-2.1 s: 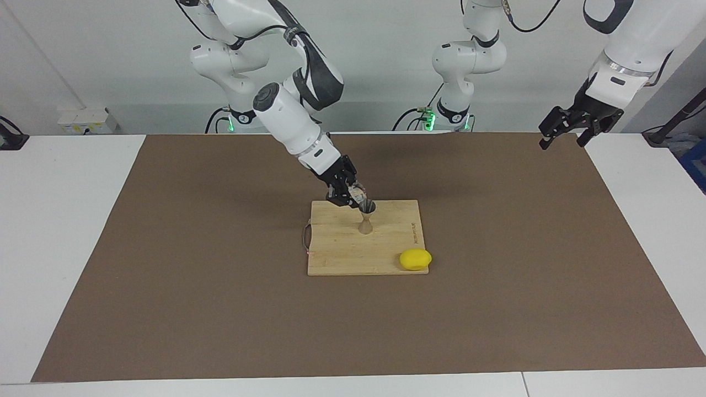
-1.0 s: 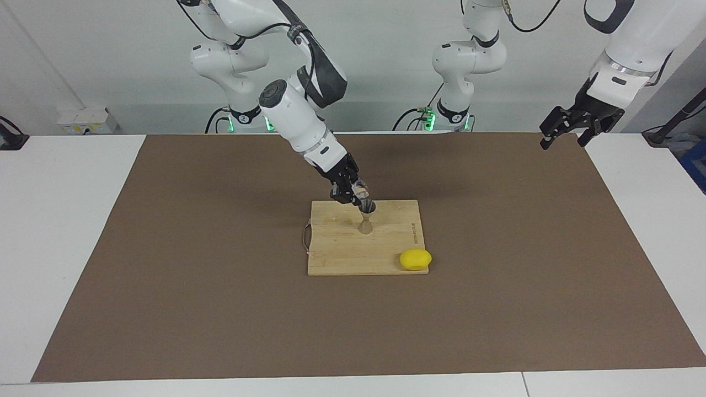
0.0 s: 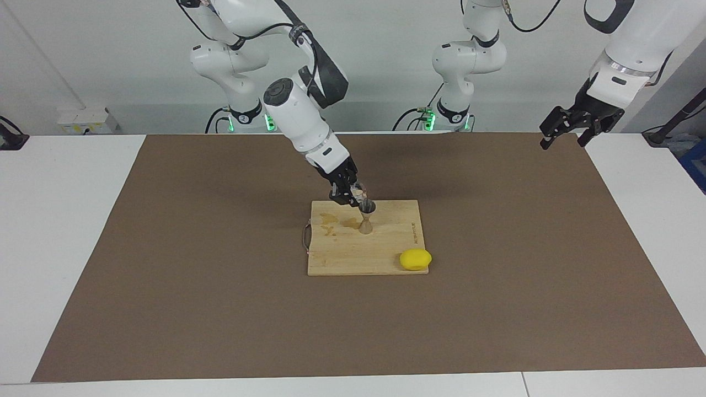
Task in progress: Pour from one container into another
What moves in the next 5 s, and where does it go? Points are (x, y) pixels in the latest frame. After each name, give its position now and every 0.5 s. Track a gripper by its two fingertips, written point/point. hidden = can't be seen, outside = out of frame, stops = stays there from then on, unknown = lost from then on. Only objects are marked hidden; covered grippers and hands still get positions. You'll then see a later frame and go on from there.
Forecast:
small clear glass: (359, 193) (359, 193) (359, 193) (348, 195) (312, 199) (259, 205) (218, 212) (201, 219) (196, 224) stops
robot's right gripper: (356, 206)/(359, 192) (356, 206)/(359, 193) (356, 206)/(359, 193) (348, 210)/(353, 196) (316, 213)/(322, 198) (259, 222)/(267, 206) (220, 227)/(228, 212) (207, 232)/(214, 218) (200, 236)/(207, 222) (204, 236)/(211, 223) (206, 239)/(212, 225)

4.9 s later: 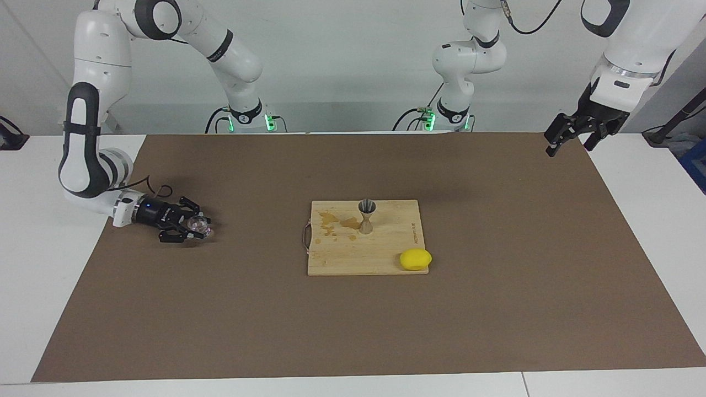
robot's right gripper: (206, 238)/(212, 225) (207, 239)/(213, 226) (201, 242)/(212, 218) (188, 241)/(202, 215) (162, 236)/(181, 208) (146, 231)/(171, 203) (141, 227)/(174, 204) (169, 223)/(205, 209) (160, 198)/(198, 194) (129, 156)/(167, 158) (124, 154)/(164, 156)

